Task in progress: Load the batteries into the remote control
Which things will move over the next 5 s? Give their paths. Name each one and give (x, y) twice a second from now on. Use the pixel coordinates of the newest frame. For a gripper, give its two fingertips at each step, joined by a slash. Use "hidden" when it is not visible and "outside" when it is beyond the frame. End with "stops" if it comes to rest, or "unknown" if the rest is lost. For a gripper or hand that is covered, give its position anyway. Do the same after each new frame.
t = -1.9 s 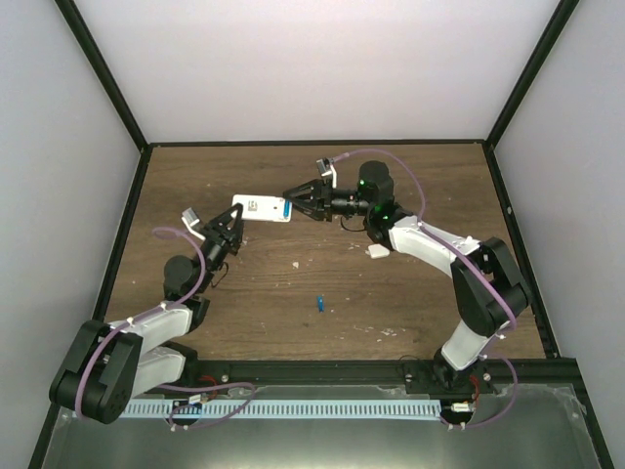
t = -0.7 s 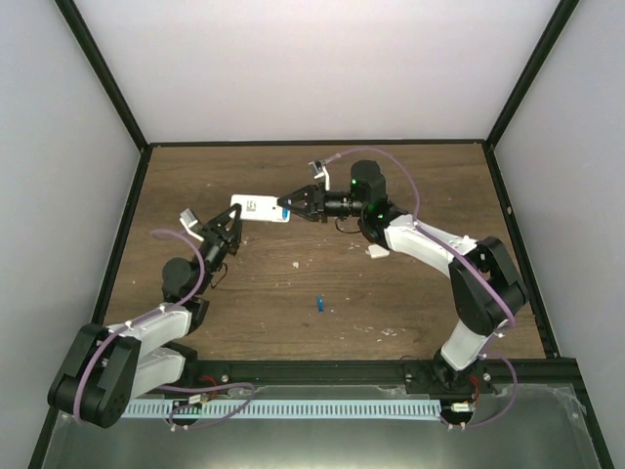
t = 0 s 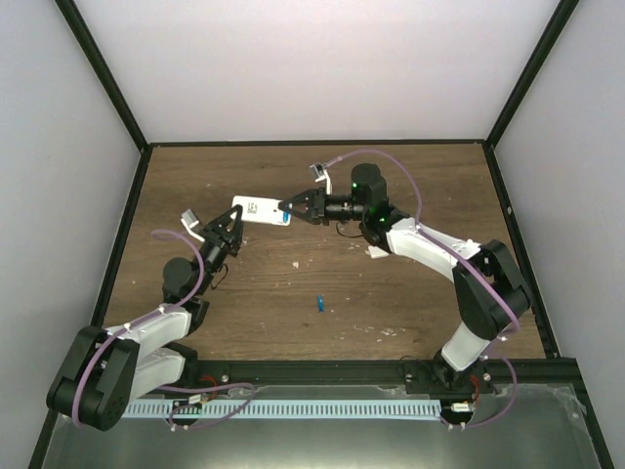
robot's right gripper: (281, 207)/(282, 209) (282, 214)/(284, 215) (283, 217)/(285, 219) (282, 221)/(285, 224) (282, 214)/(287, 220) (284, 203)/(287, 213) (282, 200)/(285, 210) (281, 200)/(283, 208) (282, 201)/(283, 206) (282, 206)/(283, 210) (280, 213)/(282, 215)

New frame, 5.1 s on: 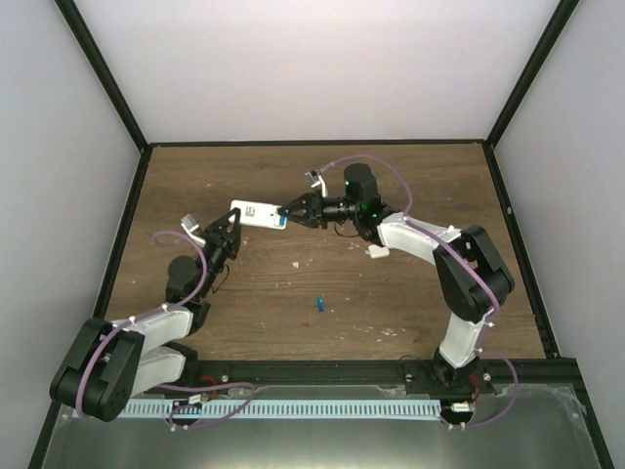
robot's right gripper: (280, 213)/(282, 216) (281, 215)/(283, 217) (282, 219)/(284, 220) (283, 222)/(285, 223) (282, 222)/(285, 224) (281, 222)/(286, 225) (280, 212)/(286, 217) (288, 201)/(293, 207) (279, 202)/(285, 208) (275, 203)/(280, 207) (278, 207)/(281, 209)

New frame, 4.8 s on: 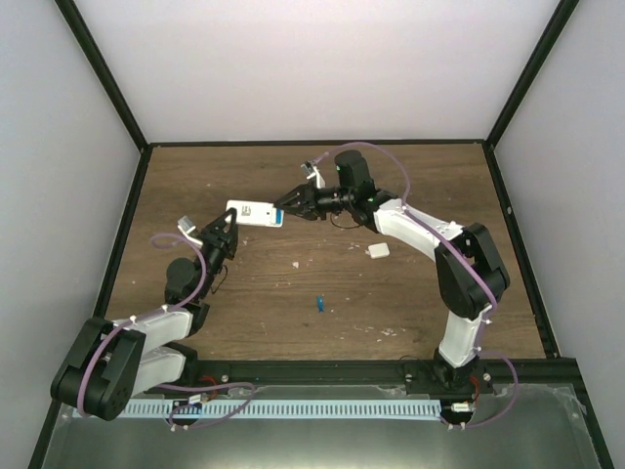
white remote control: (255, 214) (255, 215) (254, 214) (253, 213) (249, 211) (246, 214) (247, 217) (247, 217) stops
blue battery: (278, 215) (279, 216) (279, 216) (277, 215) (272, 212) (270, 216) (270, 219) stops
robot's right gripper: (277, 206)/(281, 209) (279, 207)/(281, 209) (277, 209)/(280, 211) (277, 210)/(278, 211) (277, 209)/(281, 212) (305, 218)/(316, 220) (312, 295)/(323, 293) (322, 309)/(331, 307) (317, 311)/(325, 308) stops

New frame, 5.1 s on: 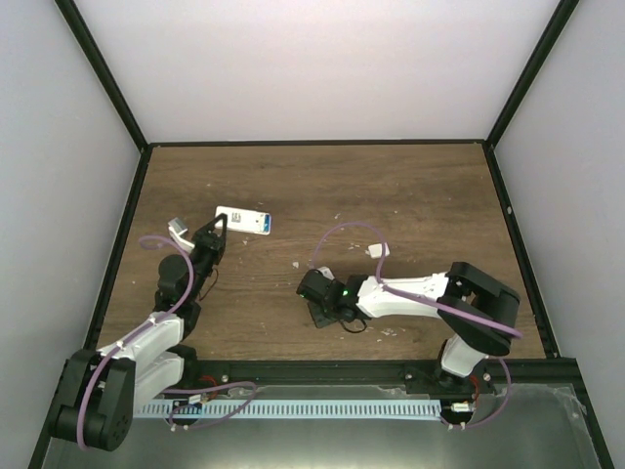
white remote control: (242, 220) (239, 223) (246, 227) (257, 229) (258, 229) (259, 230) (258, 230) (256, 229) (254, 228) (254, 227) (261, 233)
blue battery: (267, 223) (264, 225) (269, 231) (280, 235) (281, 235) (281, 235) (280, 235) (278, 234) (278, 233) (278, 231) (284, 238)
blue battery: hidden hidden (293, 250) (288, 239) (280, 234) (276, 234) hidden hidden hidden (273, 230) (279, 237)
robot's left gripper: (225, 217)/(225, 215) (222, 221)/(222, 219) (229, 223)/(230, 221) (241, 224)/(241, 222) (242, 223)/(242, 222) (242, 224)/(243, 223) (241, 225)/(242, 223) (239, 225)/(240, 223) (238, 225)/(238, 223) (235, 223)/(235, 221) (243, 228)/(243, 226)
robot's right gripper: (322, 311)/(323, 310) (329, 313)/(330, 313) (297, 258)/(298, 258) (291, 253)/(292, 254) (284, 244)/(285, 244) (282, 245)/(283, 245) (279, 239)/(280, 239) (276, 239)/(278, 239) (270, 234)/(277, 235) (267, 221)/(282, 221) (287, 217)/(317, 218)

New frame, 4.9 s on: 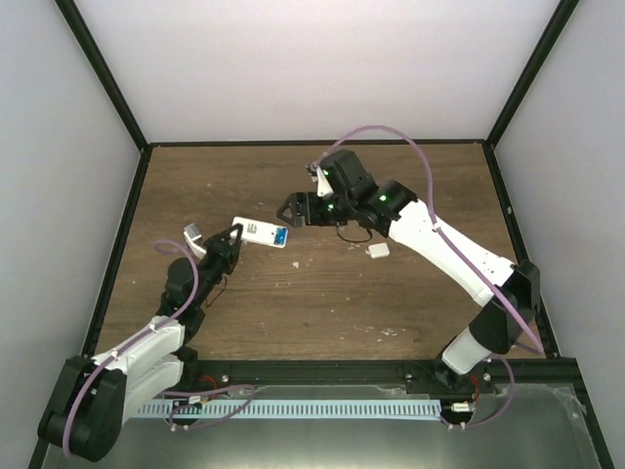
white remote control: (260, 233) (268, 238) (276, 238) (277, 237) (277, 236) (277, 236) (277, 236) (277, 235) (276, 232) (276, 227) (276, 225)
blue battery: (283, 236) (292, 245) (297, 246) (298, 245) (298, 245) (298, 245) (298, 245) (298, 244) (298, 242) (297, 238) (297, 237)
blue battery: (278, 235) (287, 243) (293, 244) (294, 243) (294, 242) (294, 242) (294, 242) (294, 241) (294, 239) (293, 235) (293, 234)
robot's left gripper: (242, 228)/(242, 226) (252, 233)/(251, 230) (260, 229)/(260, 226) (261, 229)/(261, 226) (260, 229)/(259, 226) (260, 228)/(260, 225) (261, 228)/(261, 225) (262, 226)/(261, 223) (261, 222)/(260, 219) (260, 218)/(260, 216) (260, 216)/(259, 213)
robot's right gripper: (282, 212)/(313, 212) (281, 223)/(305, 223) (281, 235)/(303, 235) (283, 241)/(303, 238) (285, 245)/(302, 240) (285, 244)/(301, 240) (285, 244)/(300, 241) (287, 244)/(298, 241) (285, 241)/(296, 238) (284, 234)/(302, 230) (292, 223)/(313, 221)

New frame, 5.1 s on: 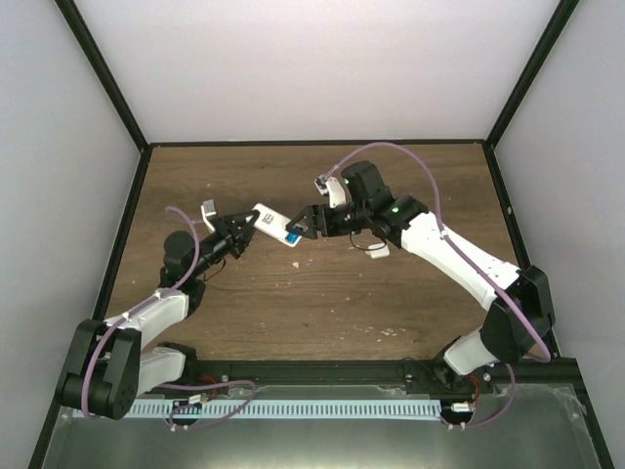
robot's right gripper: (291, 226)/(312, 225) (289, 234)/(301, 235) (290, 234)/(297, 235) (289, 231)/(299, 233) (310, 222)/(318, 225) (306, 225)/(314, 229) (303, 224)/(309, 228) (303, 225)/(306, 227) (303, 225)/(304, 226) (310, 224)/(318, 227) (362, 232)/(388, 236)

